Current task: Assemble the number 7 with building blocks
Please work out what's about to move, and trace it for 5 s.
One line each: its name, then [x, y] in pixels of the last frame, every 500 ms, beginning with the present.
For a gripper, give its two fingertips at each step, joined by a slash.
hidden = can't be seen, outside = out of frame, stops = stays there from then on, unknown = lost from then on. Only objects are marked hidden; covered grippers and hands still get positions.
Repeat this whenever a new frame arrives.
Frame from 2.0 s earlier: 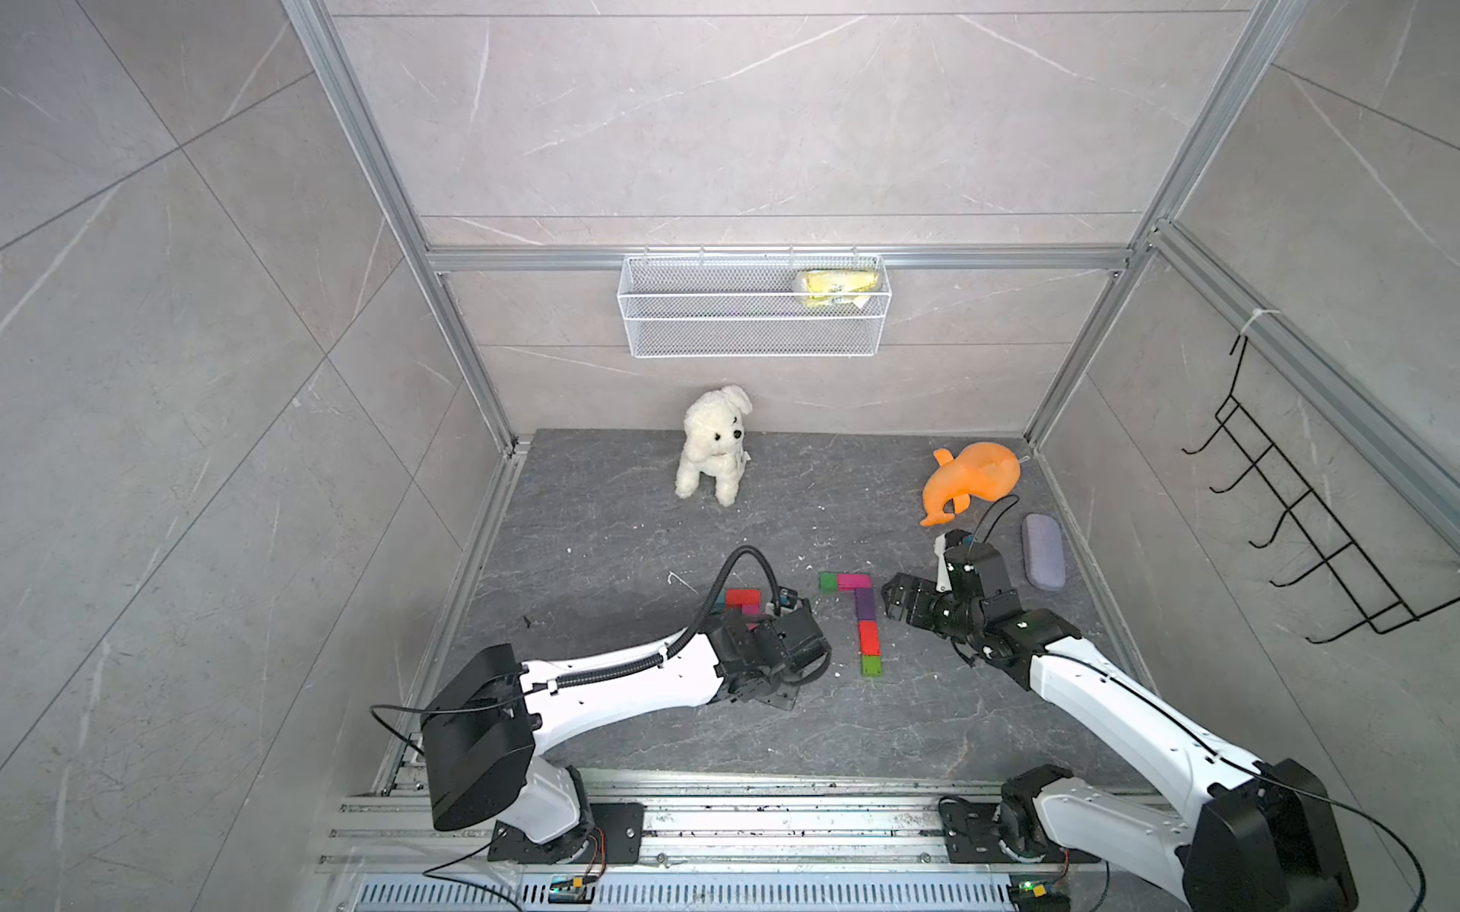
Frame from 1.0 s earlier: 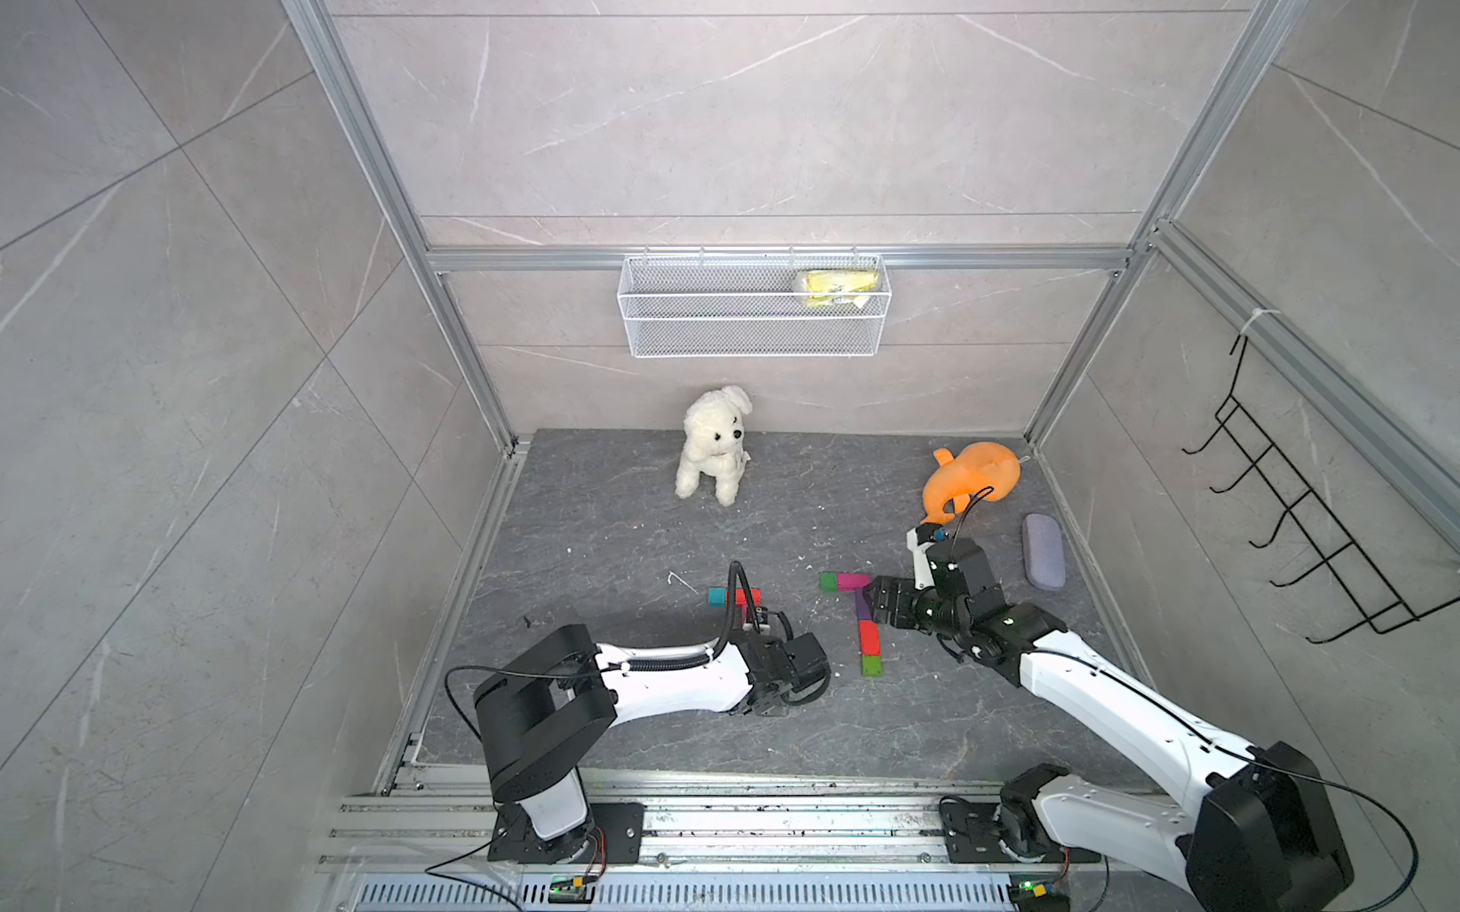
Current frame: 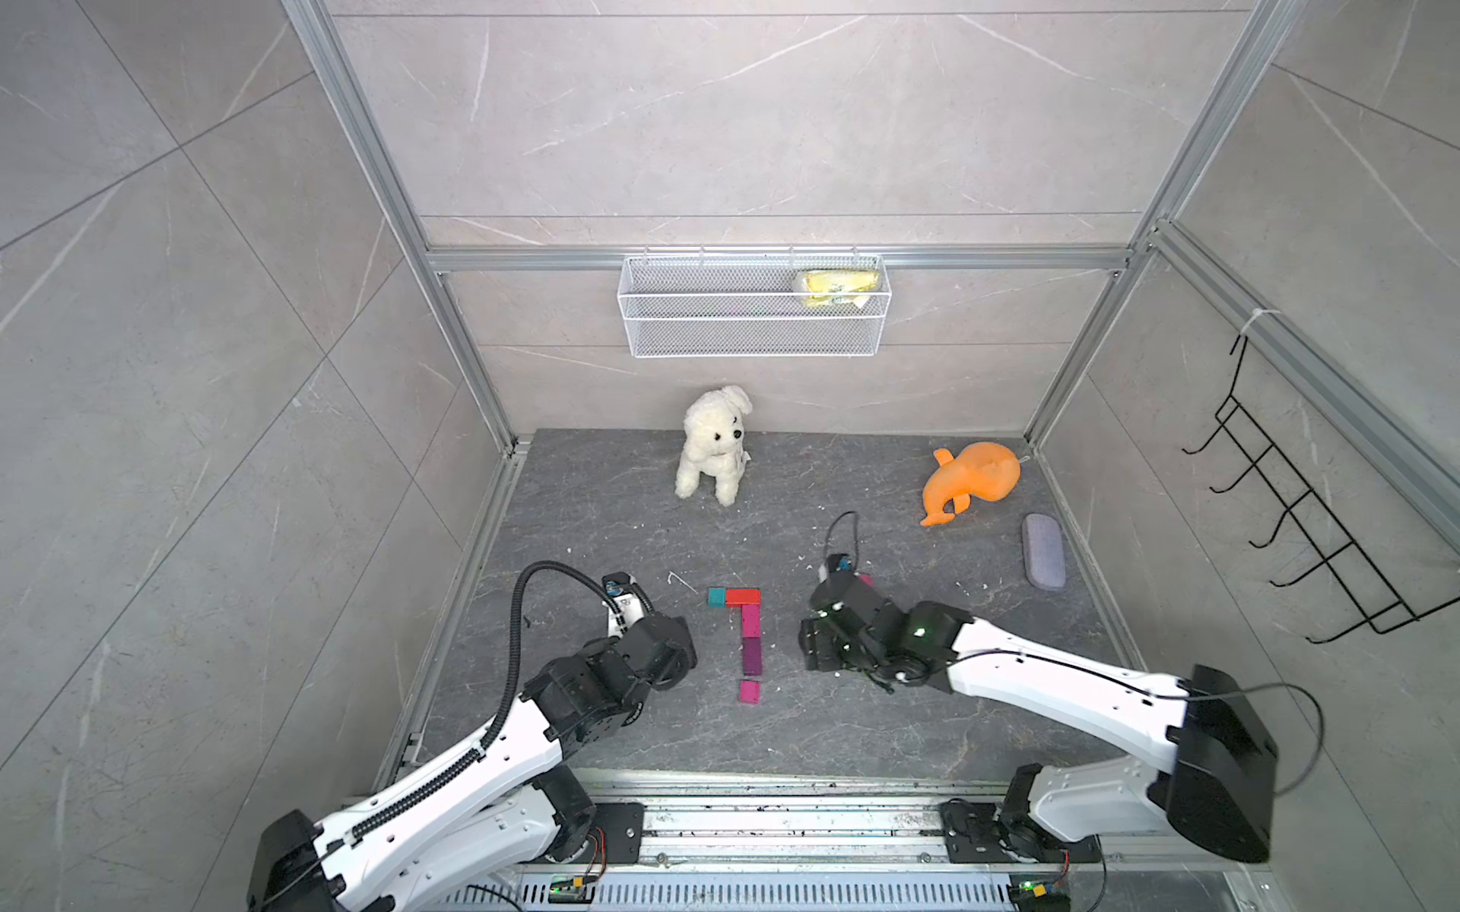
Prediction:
robot's right gripper: [801, 639]/[842, 634] [741, 689]/[770, 682] [732, 695]/[764, 687] [740, 696]/[762, 691] [744, 696]/[762, 692] [743, 696]/[763, 692] [745, 694]/[763, 693] [745, 694]/[762, 692] [744, 692]/[762, 691] [742, 689]/[760, 689] [732, 687]/[762, 687]

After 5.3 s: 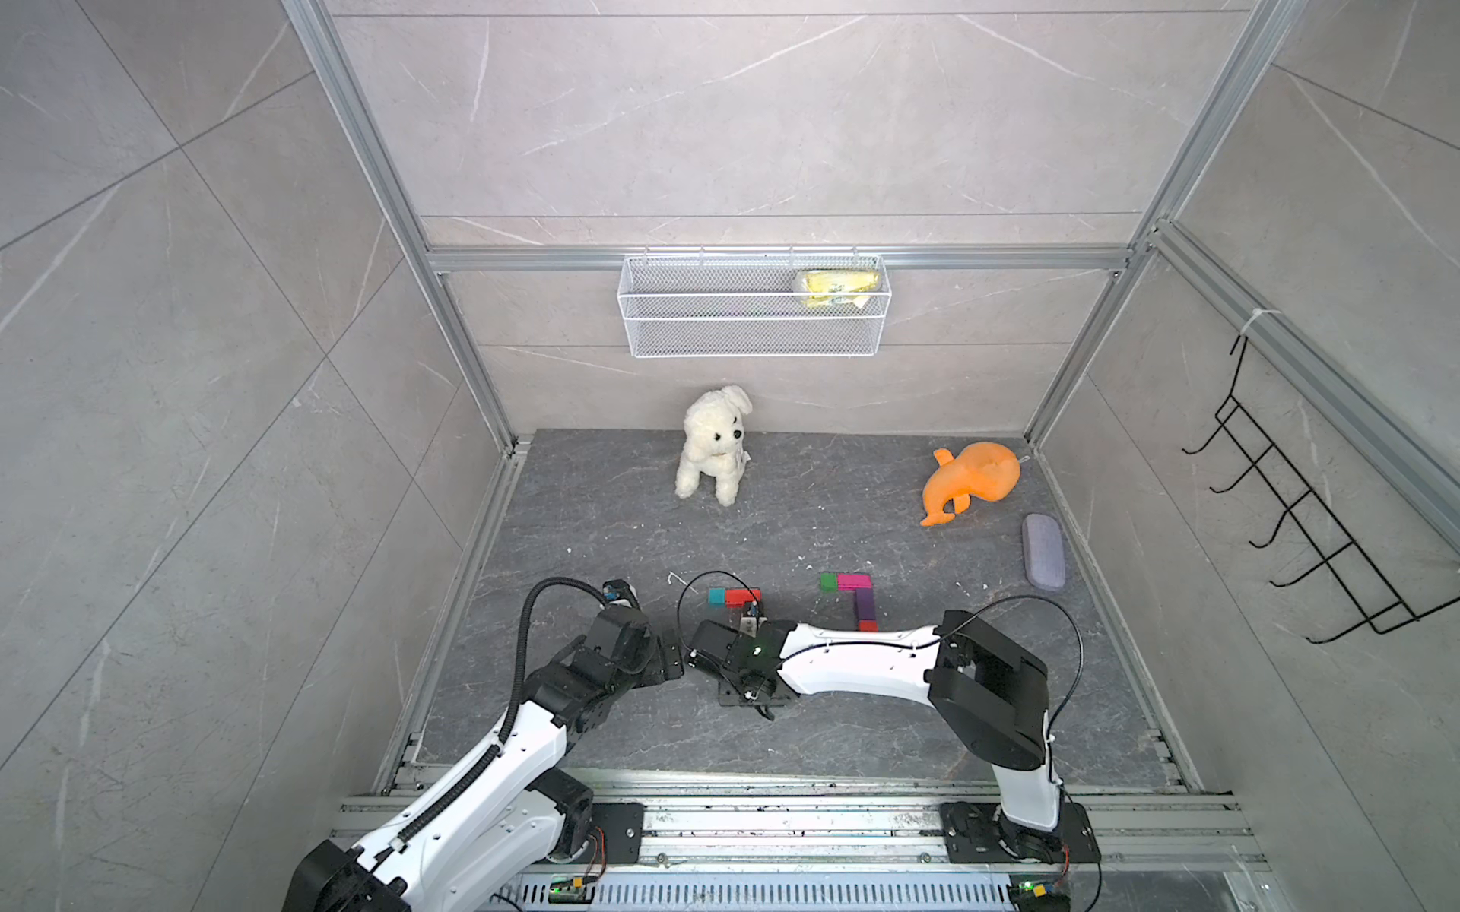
robot's left gripper: [621, 653]/[677, 643] [620, 656]/[676, 646] [620, 656]/[676, 646] [620, 657]/[676, 647] [620, 657]/[676, 647] [620, 658]/[676, 648] [619, 656]/[675, 645] [614, 646]/[672, 635] [609, 607]/[668, 601] [607, 611]/[665, 602] [615, 623]/[670, 612]
robot's right gripper: [733, 686]/[765, 687] [737, 683]/[768, 682] [737, 677]/[766, 676] [739, 674]/[766, 673] [740, 673]/[766, 673] [741, 674]/[767, 673] [714, 670]/[755, 665] [709, 635]/[761, 622] [773, 581]/[835, 565] [742, 640]/[781, 634] [728, 657]/[760, 653]

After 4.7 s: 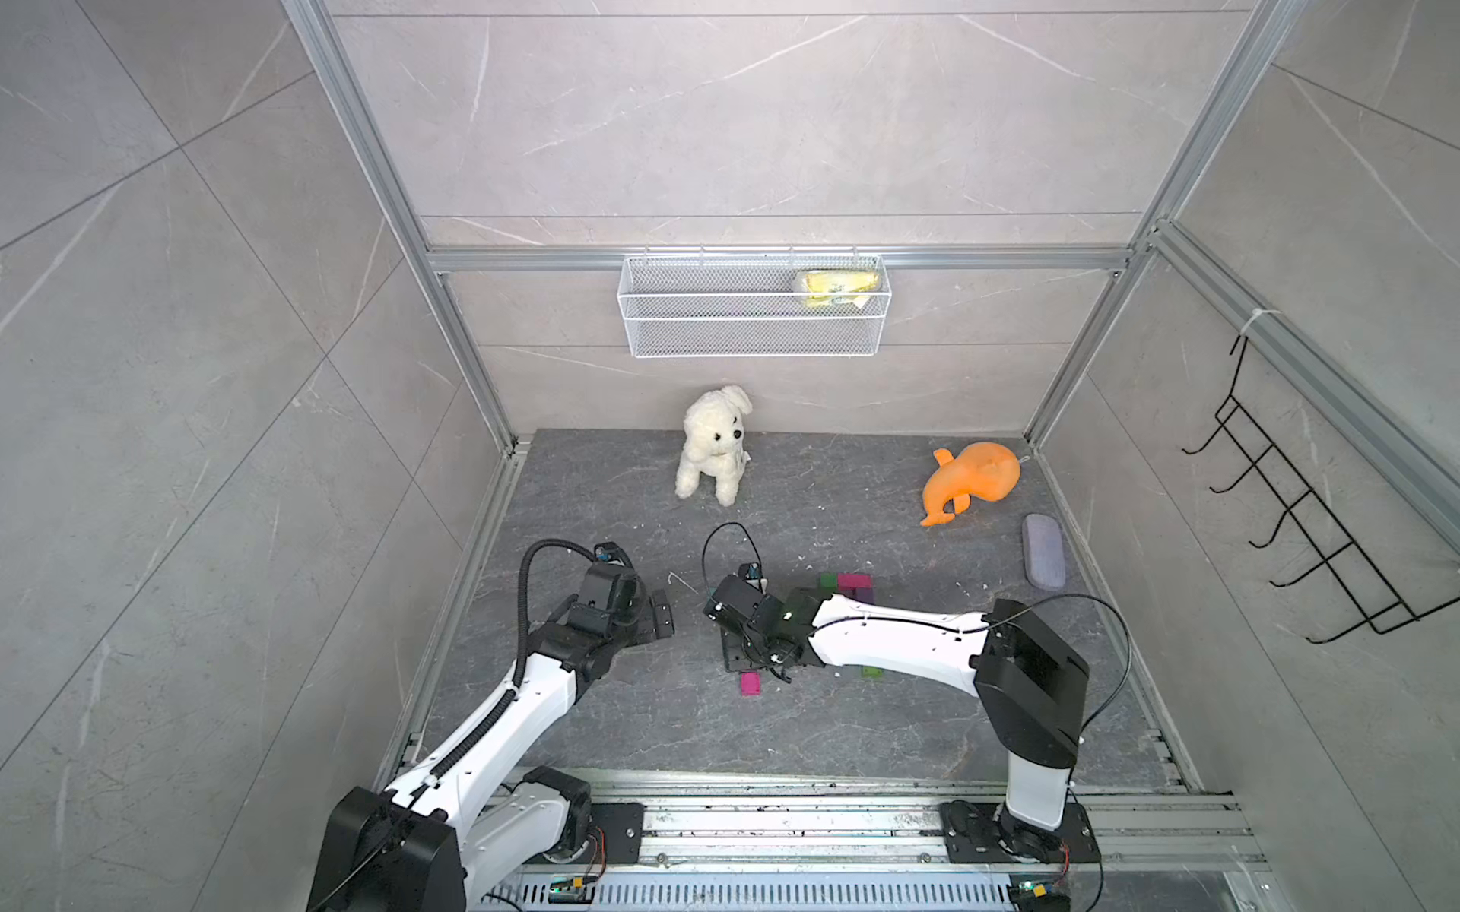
robot's right gripper: [729, 649]/[762, 645] [725, 658]/[756, 653] [732, 661]/[762, 657] [735, 656]/[763, 653] [738, 655]/[762, 652] [740, 654]/[763, 651] [738, 653]/[761, 650] [727, 650]/[764, 645] [733, 668]/[767, 663] stops

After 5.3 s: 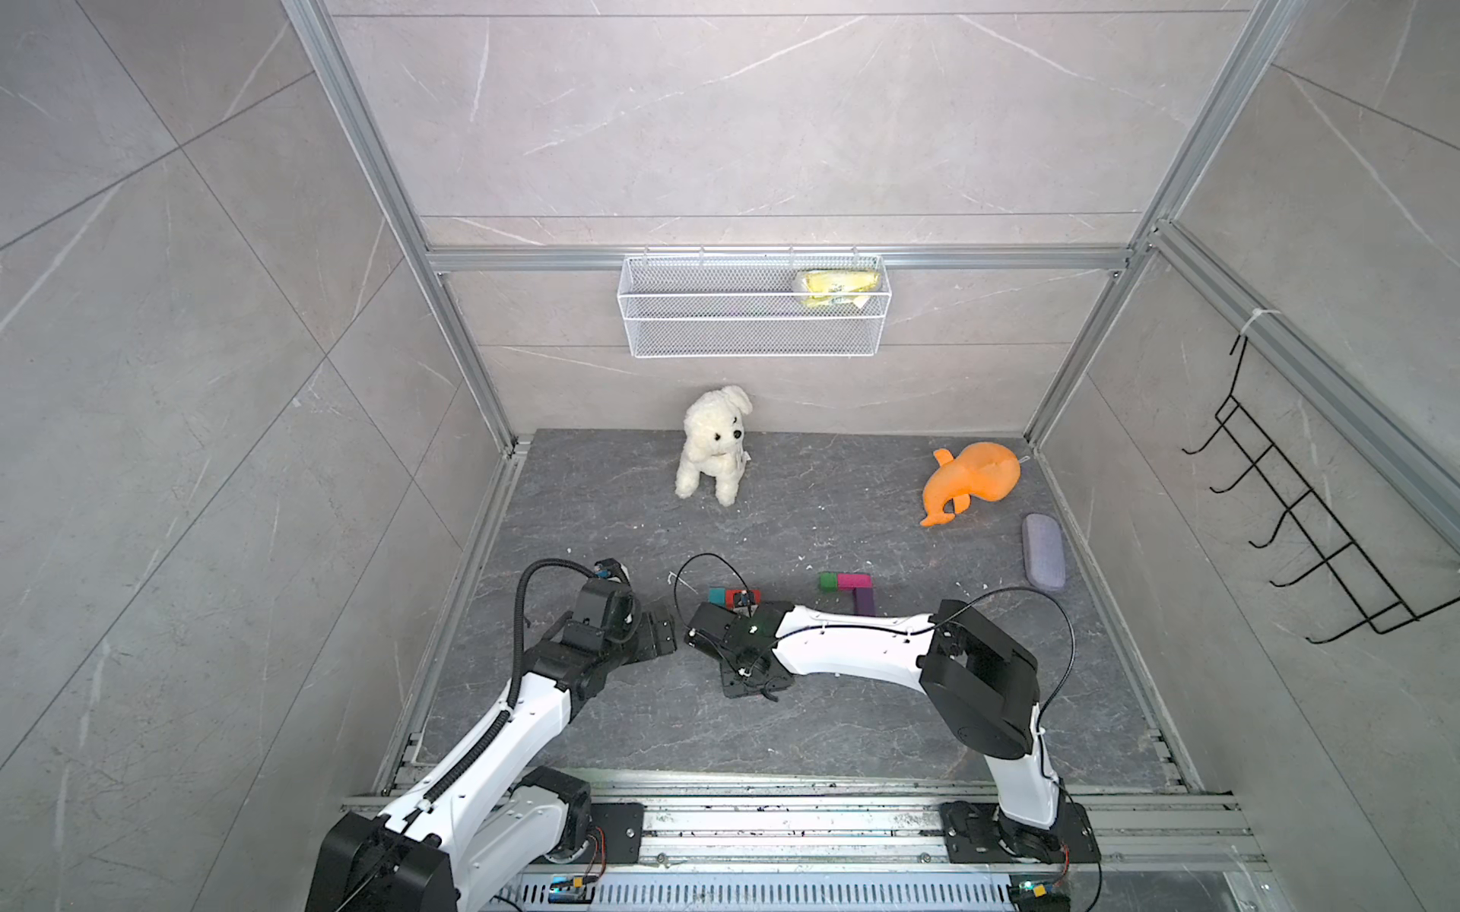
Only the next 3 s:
robot's left gripper: [616, 634]/[671, 622] [616, 634]/[671, 622] [612, 632]/[667, 620] [575, 581]/[633, 578] [565, 568]/[619, 570] [549, 576]/[605, 570] [553, 575]/[608, 570]
robot's right gripper: [739, 680]/[766, 675] [735, 681]/[770, 675] [727, 641]/[784, 629] [853, 563]/[915, 549] [906, 567]/[961, 561] [927, 547]/[983, 547] [913, 558]/[966, 554]

